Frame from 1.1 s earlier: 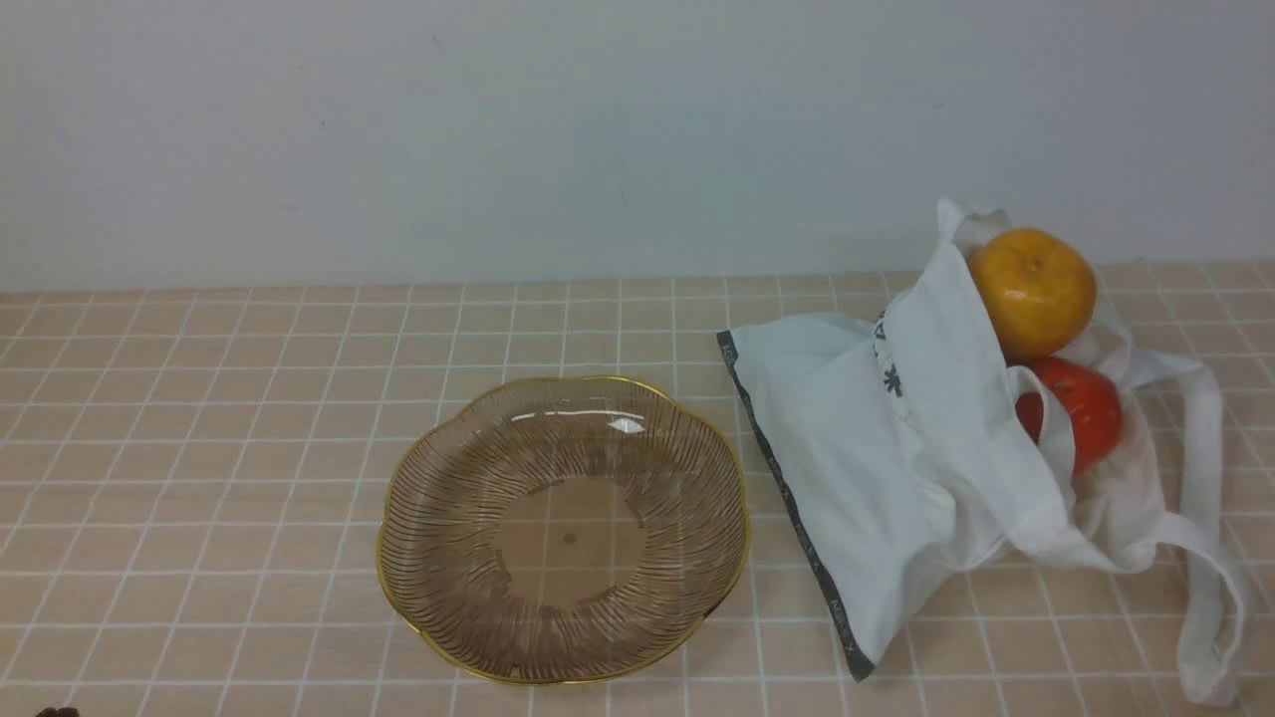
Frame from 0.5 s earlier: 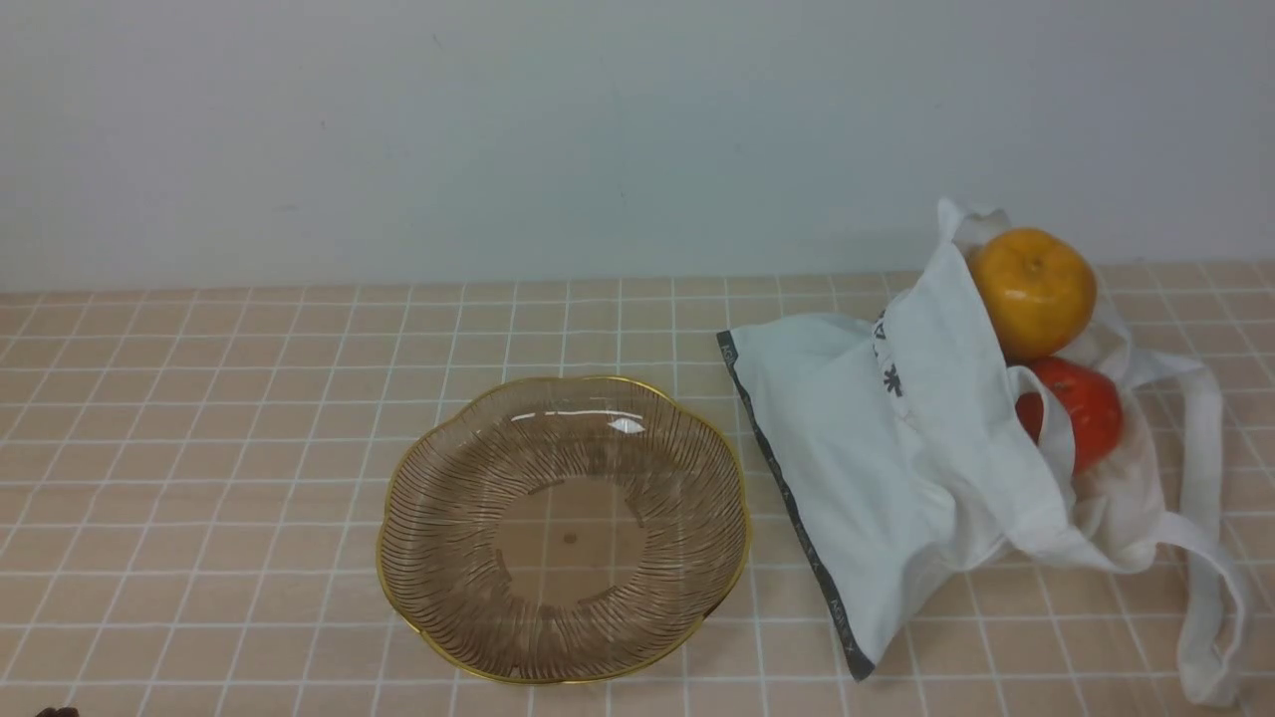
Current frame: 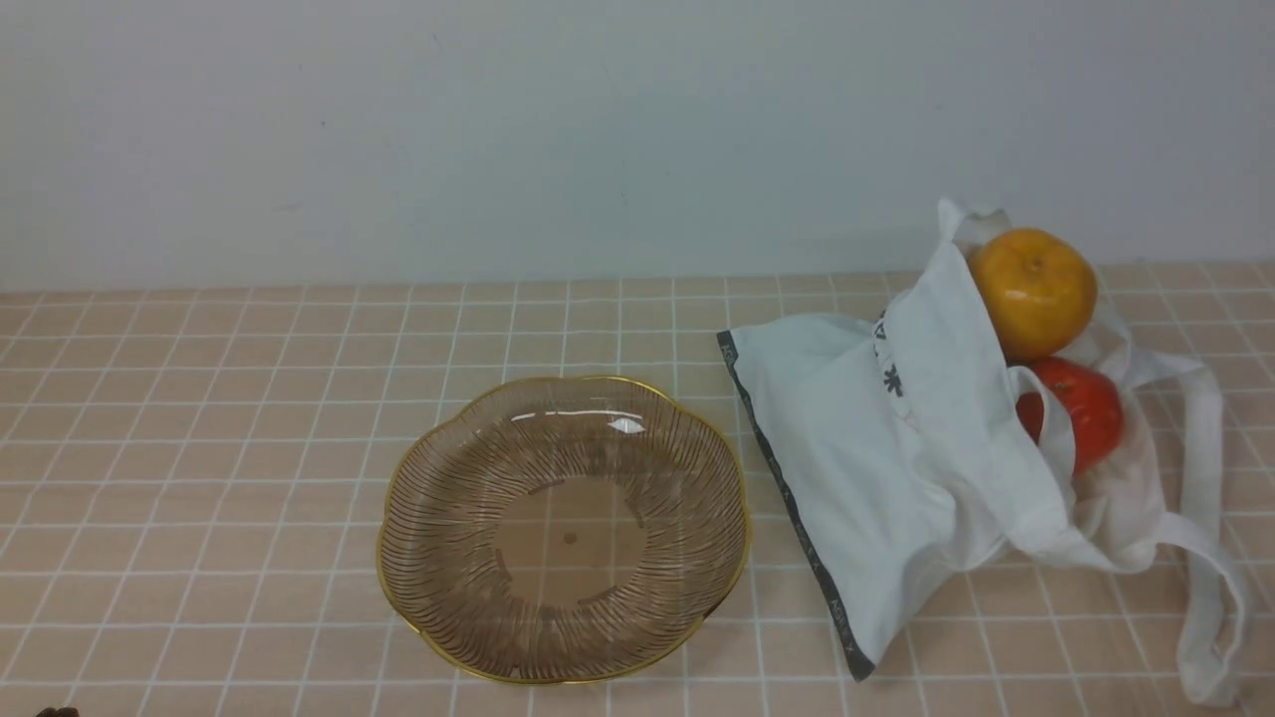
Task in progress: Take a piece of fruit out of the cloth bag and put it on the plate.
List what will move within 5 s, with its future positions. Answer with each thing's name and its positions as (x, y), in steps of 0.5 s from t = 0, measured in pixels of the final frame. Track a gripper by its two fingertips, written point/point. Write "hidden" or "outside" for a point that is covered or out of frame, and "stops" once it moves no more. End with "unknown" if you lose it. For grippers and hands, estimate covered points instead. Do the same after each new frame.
yellow-orange pear: (1032, 293) (1032, 293) (1032, 293) (1032, 293) (1026, 300) (1020, 308) (1072, 240) (961, 204) (605, 369) (565, 517) (606, 527)
robot's right gripper: outside outside outside (1197, 216)/(1204, 216) (1032, 245)/(1133, 249) (982, 278)/(1073, 294) (1019, 237)/(1097, 248) (1018, 35)/(1108, 46) (543, 354)/(619, 324) (517, 441)/(611, 411) outside

